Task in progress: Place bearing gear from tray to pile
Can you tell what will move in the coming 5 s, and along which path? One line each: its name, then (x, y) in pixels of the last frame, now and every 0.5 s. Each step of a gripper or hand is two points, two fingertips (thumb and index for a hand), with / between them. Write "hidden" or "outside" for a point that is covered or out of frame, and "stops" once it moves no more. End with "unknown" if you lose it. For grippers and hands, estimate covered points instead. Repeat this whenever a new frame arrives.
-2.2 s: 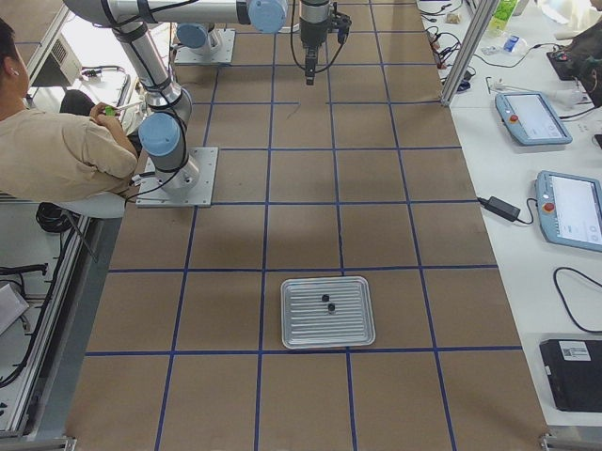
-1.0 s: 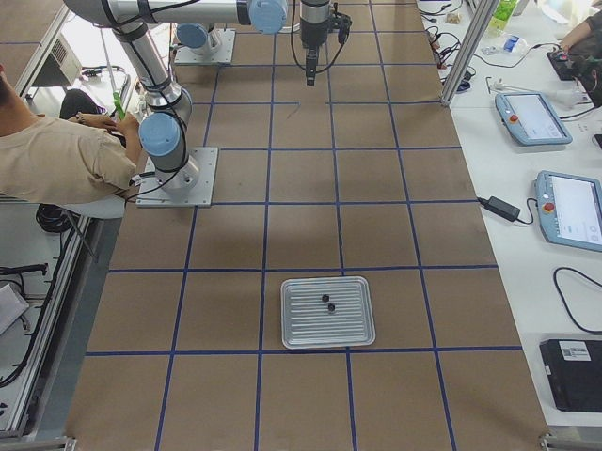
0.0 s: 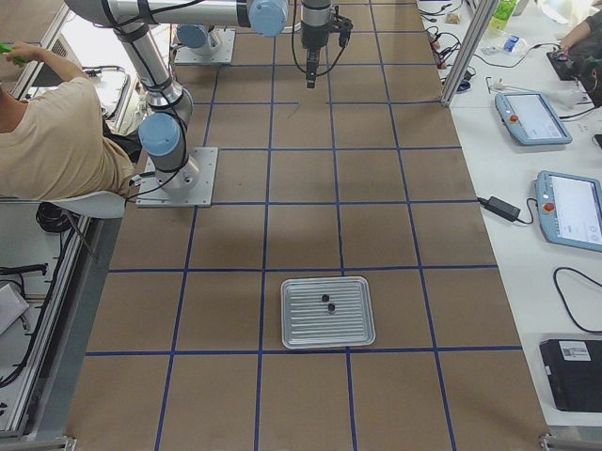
green-handled reacher tool: (8, 53) (13, 49) (21, 54) (30, 60) (39, 66) (39, 65) (39, 62) (39, 56) (38, 50) (37, 44) (35, 39)
human hand on the right: (8, 50)/(5, 56) (19, 49)/(16, 56) (34, 55)/(31, 62) (50, 62)/(47, 69) (66, 69)/(63, 75) (67, 67)/(64, 74) (64, 62)/(63, 69) (61, 55)/(60, 63) (60, 48)/(58, 56) (58, 41)/(56, 48) (56, 35)/(53, 42)
robot's right gripper: (313, 68)/(311, 87) (315, 71)/(311, 90) (316, 83)/(317, 103) (317, 118)/(326, 141) (317, 172)/(335, 195) (319, 221)/(345, 239) (314, 259)/(343, 271) (312, 282)/(340, 291) (320, 293)/(339, 298) stops

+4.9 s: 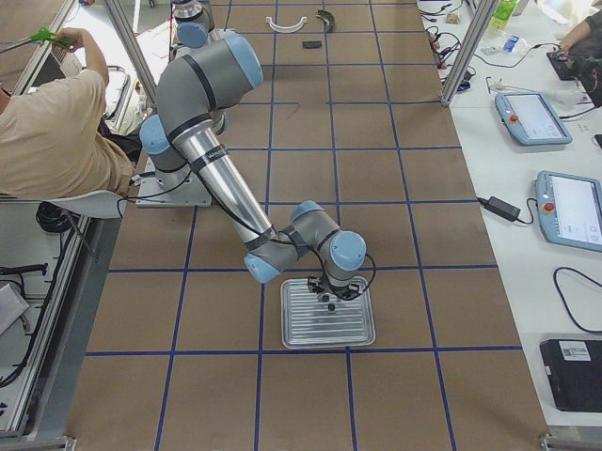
small black bearing gear: (325, 298) (328, 294) (330, 289) (336, 265) (343, 222) (344, 175) (344, 128) (341, 97) (333, 91) (326, 92) (319, 94)
green-handled reacher tool: (36, 39) (28, 38) (20, 36) hidden hidden hidden hidden (15, 62) (17, 63) hidden hidden
human hand on the right: (57, 35)/(55, 42) (44, 33)/(41, 41) (31, 32)/(27, 39) outside outside outside outside (24, 60)/(19, 67) (26, 62)/(21, 69) outside outside
robot's right gripper: (320, 295)/(338, 299) (323, 296)/(334, 298) (325, 294)/(333, 295) (331, 266)/(338, 268) (345, 212)/(352, 216) (354, 163)/(359, 168) (348, 116)/(351, 121) (340, 92)/(342, 97) (329, 87)/(330, 92) (318, 90)/(318, 94) (315, 87)/(317, 97)

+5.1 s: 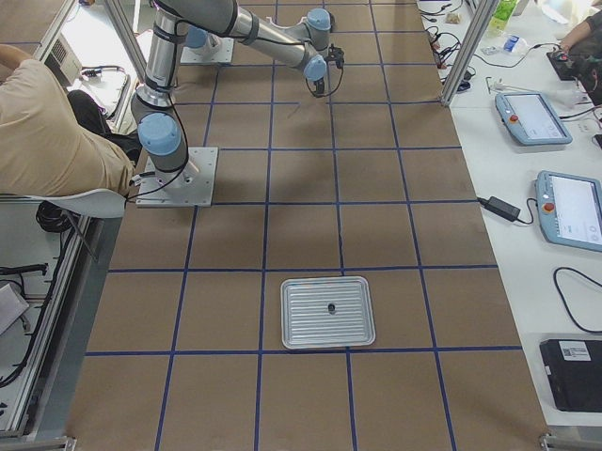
small black bearing gear: (318, 94) hidden hidden hidden hidden (316, 94) (316, 94) (317, 93) (321, 83) (329, 67) (328, 54)
human hand on the right: outside outside outside (62, 34)/(60, 41) (71, 37)/(70, 44) (79, 39)/(78, 47) (68, 34)/(64, 41) (56, 28)/(51, 36) (51, 28)/(45, 35) (50, 30)/(46, 38) outside
robot's left gripper: outside outside (328, 13)/(332, 23) (328, 52)/(331, 64) (321, 75)/(324, 88) (314, 84)/(316, 96) (312, 86)/(315, 99) (314, 92)/(315, 96) (322, 85)/(322, 89) (329, 66)/(330, 69) (326, 48)/(326, 50)
robot's right gripper: (316, 85)/(318, 96) (327, 80)/(331, 97) (340, 101)/(346, 119) (346, 139)/(351, 161) (338, 190)/(342, 215) (334, 242)/(340, 270) (338, 277)/(345, 305) (338, 288)/(344, 313) (337, 293)/(342, 313) (334, 298)/(338, 314) (333, 299)/(337, 314)

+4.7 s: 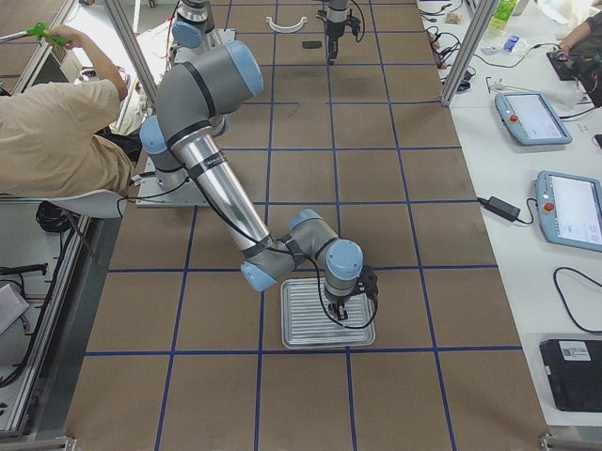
small black bearing gear: (331, 62) (327, 50) (322, 38) (320, 33) (320, 35) (321, 37) (320, 23) hidden hidden hidden hidden
small black bearing gear: (331, 307) (331, 307) (331, 307) (337, 284) (348, 239) (358, 195) (347, 144) (334, 119) (320, 95) (314, 93) (308, 91)
green-handled reacher tool: (33, 35) hidden hidden hidden hidden hidden hidden hidden (7, 43) (11, 34) (15, 26)
human hand on the right: (50, 31)/(46, 39) outside outside outside outside outside outside outside (3, 34)/(1, 41) (14, 31)/(10, 37) (23, 28)/(18, 34)
robot's left gripper: (330, 60)/(330, 63) (324, 43)/(323, 45) (319, 33)/(319, 36) (318, 33)/(318, 36) (320, 32)/(319, 37) (323, 23)/(320, 34) (322, 16)/(319, 27) (320, 3)/(319, 14) outside/(316, 7) outside/(317, 1) outside
robot's right gripper: (333, 299)/(337, 314) (334, 300)/(337, 313) (334, 303)/(335, 310) (333, 294)/(335, 301) (348, 253)/(350, 259) (359, 192)/(361, 198) (349, 144)/(350, 149) (337, 107)/(336, 111) (322, 93)/(321, 97) (311, 87)/(310, 91) (311, 81)/(309, 91)

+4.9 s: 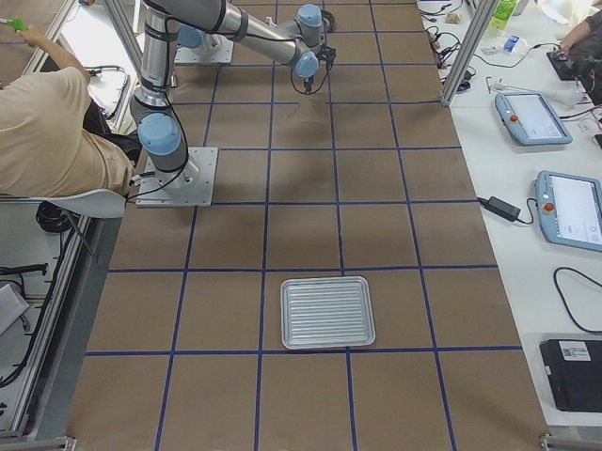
robot's left gripper: outside outside (318, 10)/(317, 23) (318, 52)/(317, 67) (316, 76)/(316, 91) (313, 82)/(313, 97) (308, 82)/(308, 96) (309, 86)/(309, 95) (310, 89)/(310, 93) (319, 75)/(320, 78) (319, 50)/(318, 53)
robot's right gripper: (310, 82)/(308, 91) (320, 79)/(317, 95) (331, 87)/(331, 106) (323, 88)/(323, 108) (319, 79)/(319, 100) (316, 79)/(316, 99) (314, 72)/(313, 91) stops

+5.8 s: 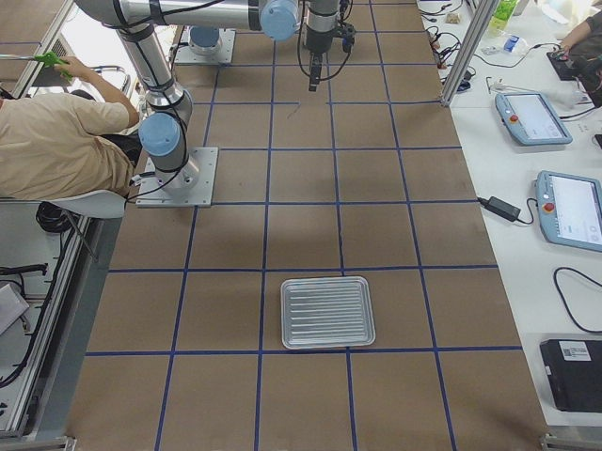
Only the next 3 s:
green-handled reacher tool: (36, 60) (64, 71) (92, 81) (120, 92) (100, 101) (93, 92) (88, 80)
human hand on the right: (59, 60)/(55, 68) (77, 72)/(76, 76) (94, 84)/(98, 85) (112, 97)/(119, 94) (95, 97)/(107, 96) (89, 89)/(102, 86) (85, 80)/(99, 75)
robot's left gripper: (315, 33)/(315, 36) (314, 36)/(314, 39) (314, 34)/(314, 37) (313, 31)/(313, 39) (317, 20)/(317, 30) outside/(328, 10) outside

